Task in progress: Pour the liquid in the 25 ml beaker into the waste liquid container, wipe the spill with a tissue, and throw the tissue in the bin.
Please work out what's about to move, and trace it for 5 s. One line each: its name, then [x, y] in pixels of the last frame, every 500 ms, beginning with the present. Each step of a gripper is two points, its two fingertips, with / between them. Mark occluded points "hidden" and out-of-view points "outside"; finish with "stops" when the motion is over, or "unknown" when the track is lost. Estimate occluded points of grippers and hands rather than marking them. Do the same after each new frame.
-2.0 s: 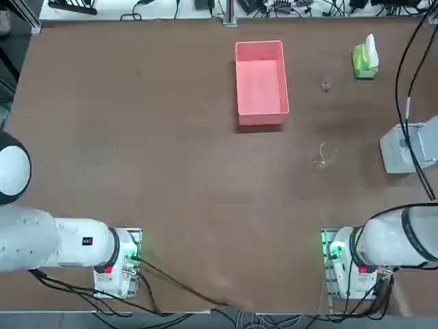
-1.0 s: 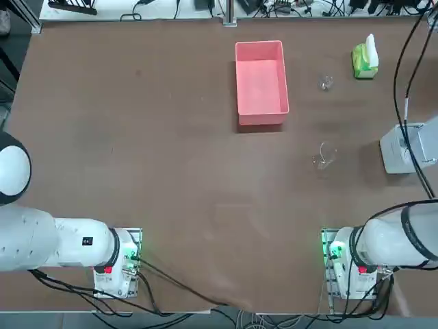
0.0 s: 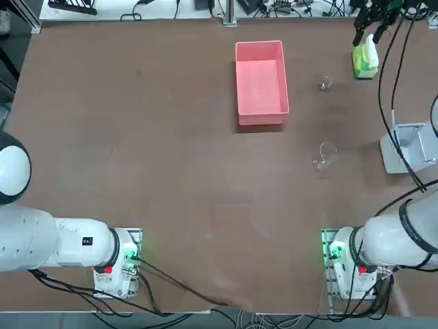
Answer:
right gripper: [355, 45]/[375, 43] [353, 56]/[369, 47] [353, 67]/[363, 53] [351, 72]/[357, 56] [351, 79]/[351, 62] [349, 85]/[347, 68] [345, 88]/[342, 72] [341, 92]/[338, 75] [340, 93]/[336, 76] [337, 90]/[333, 73] [334, 91]/[331, 73]

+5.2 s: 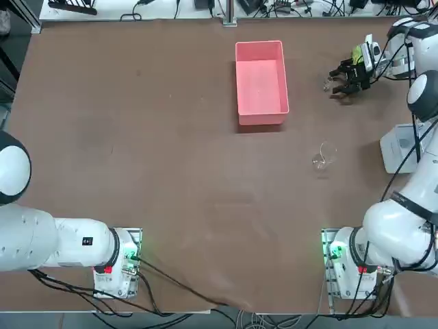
small glass beaker: [327, 83] [327, 83] [327, 83] [327, 83] [327, 83] [327, 83] [327, 82] [327, 82] [328, 76] [331, 66] [331, 59]
right gripper: [333, 91]/[329, 74] [331, 92]/[328, 75] [330, 92]/[327, 74] [329, 92]/[326, 74] [327, 92]/[324, 74] [326, 92]/[323, 75] [325, 90]/[322, 77] [324, 88]/[322, 77] [326, 83]/[324, 72] [328, 73]/[326, 61] [327, 66]/[325, 54]

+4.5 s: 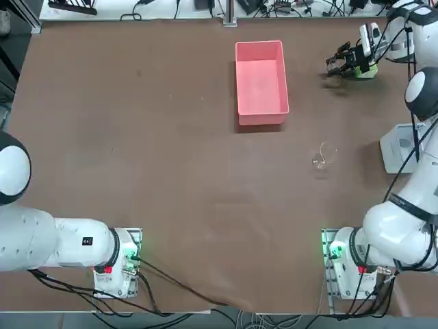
small glass beaker: [331, 66] [331, 59] [330, 51] [319, 44] [307, 41] [294, 40] [289, 42] [285, 45] [288, 49] [291, 51] [294, 49]
right gripper: [328, 73]/[326, 61] [327, 66]/[325, 54] [327, 58]/[325, 45] [317, 52]/[314, 39] [304, 49]/[302, 36] [290, 48]/[289, 35] [285, 51]/[284, 38] [283, 56]/[281, 43] [286, 59]/[284, 47] [289, 62]/[288, 49] [292, 59]/[291, 46]

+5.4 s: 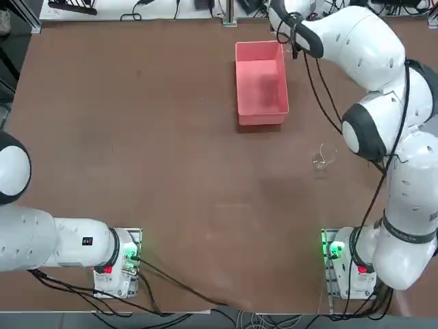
small glass beaker: [296, 49] [295, 48] [293, 48] [292, 47] [289, 47] [287, 49] [285, 51] [284, 53] [286, 51] [294, 43] [300, 38]
right gripper: [295, 58]/[294, 46] [294, 58]/[293, 45] [293, 57]/[292, 45] [292, 56]/[291, 44] [289, 56]/[289, 44] [287, 58]/[287, 45] [285, 59]/[285, 47] [285, 60]/[284, 48] [286, 59]/[286, 46] [293, 52]/[292, 40] [298, 47]/[299, 35]

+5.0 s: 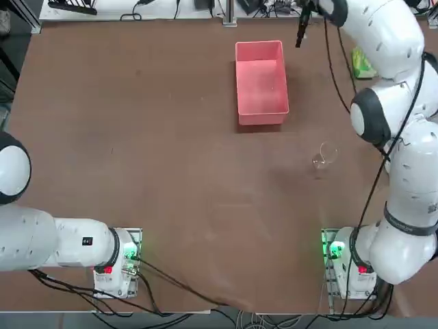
small glass beaker: [300, 38] [304, 27] [310, 33] [317, 48] [326, 61] [330, 73] [330, 83] [330, 89] [330, 93] stops
right gripper: [298, 47]/[299, 35] [300, 34]/[300, 22] [308, 40]/[306, 28] [315, 56]/[312, 44] [324, 68]/[321, 57] [328, 80]/[325, 69] [327, 89]/[326, 78] [328, 96]/[326, 84] [328, 100]/[326, 85] [330, 101]/[327, 83] [339, 100]/[336, 82]

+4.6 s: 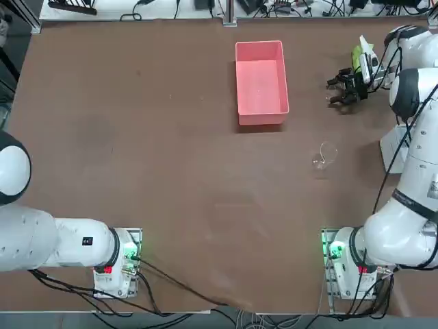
right gripper: [330, 101]/[327, 83] [342, 100]/[339, 82] [360, 93]/[358, 74] [371, 78]/[371, 61] [377, 63]/[380, 46] [374, 53]/[383, 39] [371, 51]/[378, 39] [366, 57]/[378, 51] [365, 59]/[377, 55] [367, 59]/[374, 55] [368, 59]/[371, 55]

